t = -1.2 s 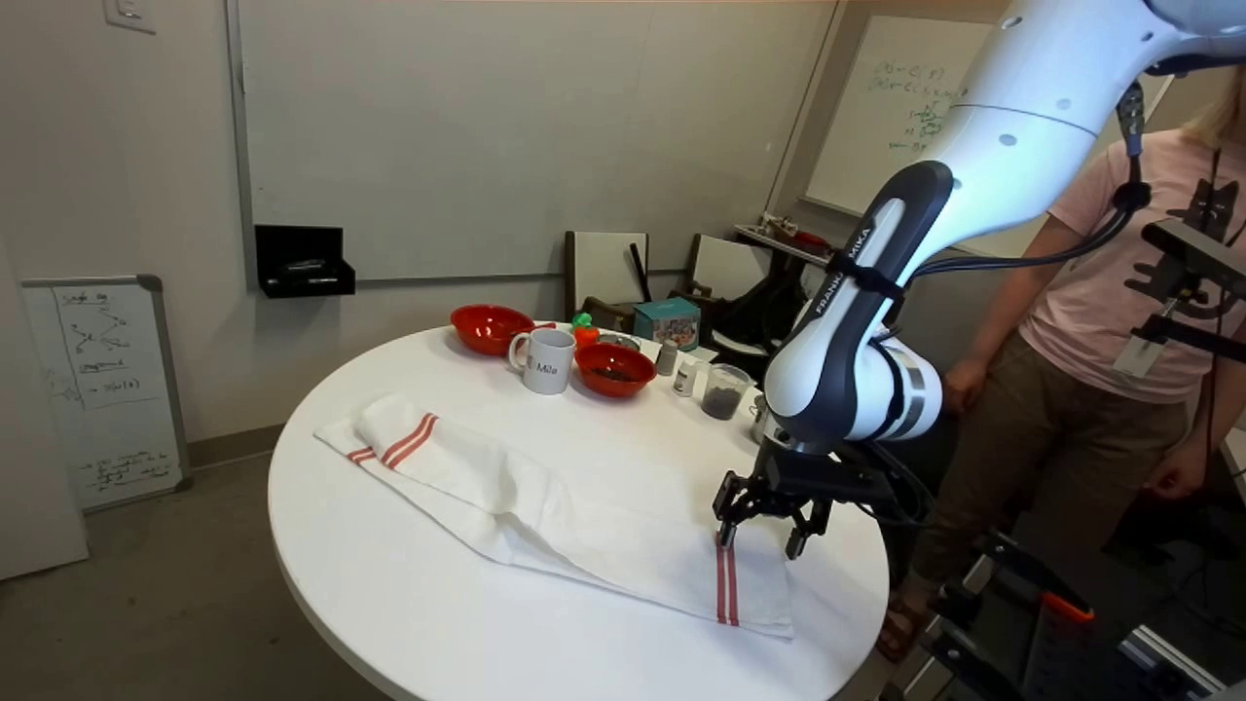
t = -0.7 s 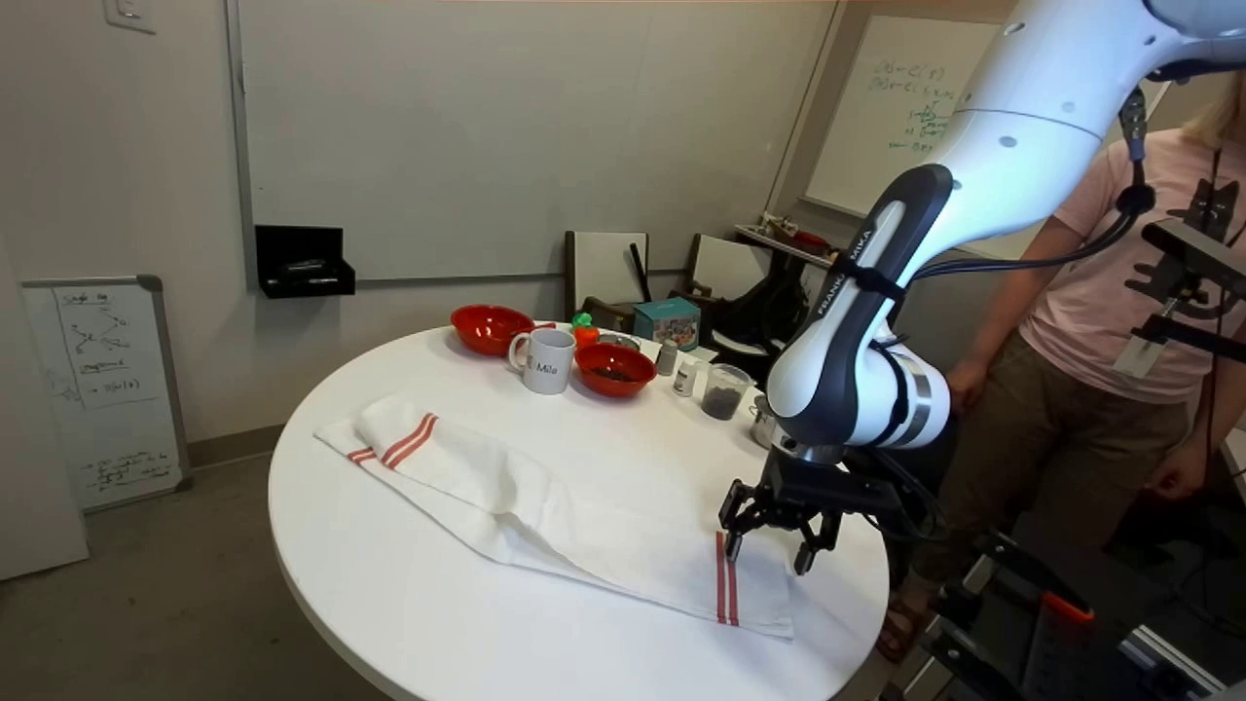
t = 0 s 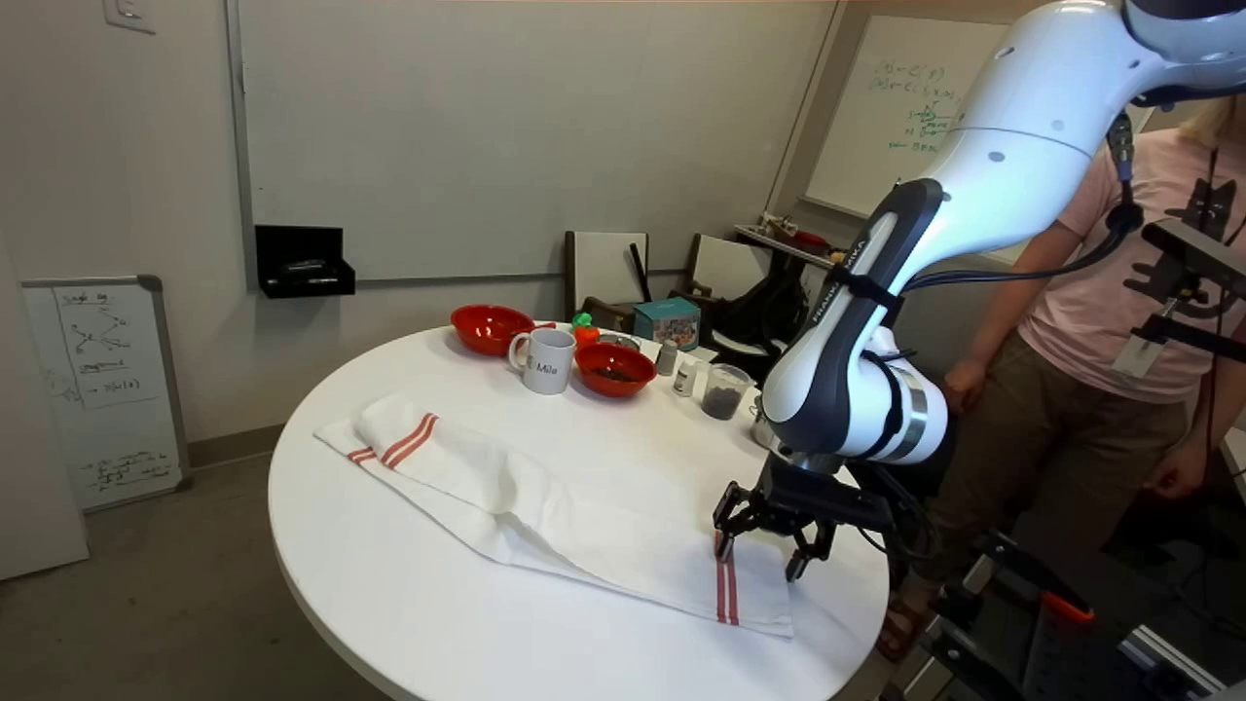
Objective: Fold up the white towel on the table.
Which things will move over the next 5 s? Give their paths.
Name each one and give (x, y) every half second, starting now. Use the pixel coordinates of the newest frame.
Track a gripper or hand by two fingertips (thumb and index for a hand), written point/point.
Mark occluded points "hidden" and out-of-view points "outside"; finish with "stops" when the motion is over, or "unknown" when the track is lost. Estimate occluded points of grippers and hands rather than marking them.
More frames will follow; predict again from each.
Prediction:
white towel with red stripes: (553, 516) (553, 515) (553, 514) (549, 514) (549, 514) (551, 514) (556, 512) (566, 506) (575, 501) (599, 499) (634, 500)
human hand on the left: (946, 403)/(960, 415) (946, 402)/(960, 414) (946, 401)/(960, 413) (946, 399)/(960, 411) (946, 397)/(960, 409) (946, 397)/(960, 409) (945, 398)/(958, 410) (942, 400)/(955, 412) (939, 402)/(951, 414) (953, 407)/(964, 420) (978, 415)/(987, 428)
gripper: (785, 579)/(723, 561) (766, 575)/(723, 561) (754, 572)/(732, 565) (774, 571)/(720, 551) (791, 573)/(732, 546) (774, 570)/(738, 554) (753, 564)/(745, 561) (757, 547)/(757, 547) (767, 515)/(767, 515) (789, 482)/(789, 482) (829, 477)/(829, 477)

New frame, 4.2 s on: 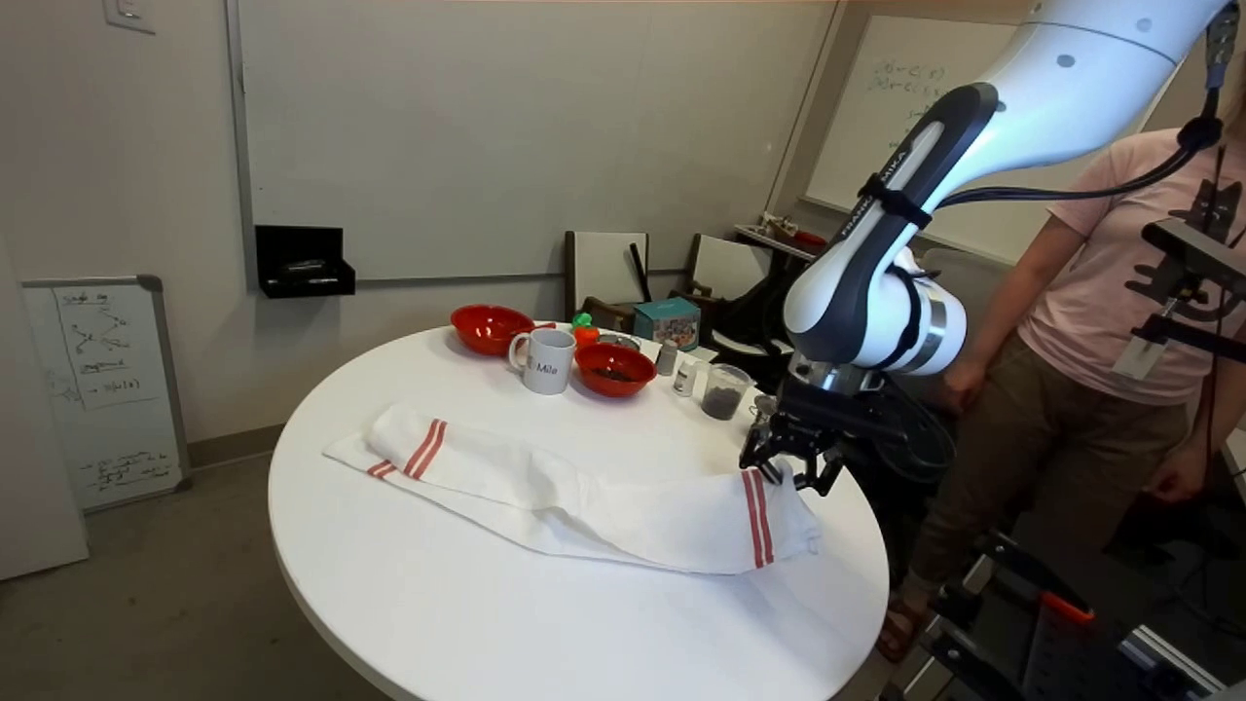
white towel with red stripes: (578, 498) (613, 499) (648, 500) (662, 497) (635, 487) (618, 483) (602, 480) (588, 479) (579, 483) (573, 483) (569, 480)
human hand on the left: (938, 403)/(950, 415) (963, 410)/(973, 423) (988, 418)/(997, 431) (1008, 421)/(1017, 434) stops
human hand on the right: (1145, 487)/(1158, 500) outside outside outside (1219, 520)/(1232, 541) stops
gripper: (772, 502)/(772, 502) (805, 476)/(805, 476) (847, 483)/(847, 483) (854, 479)/(854, 479) (763, 432)/(763, 432) (699, 402)/(699, 402) (639, 397)/(639, 397) (593, 382)/(593, 382) (556, 419)/(556, 419) (536, 430)/(536, 430) (527, 408)/(527, 408)

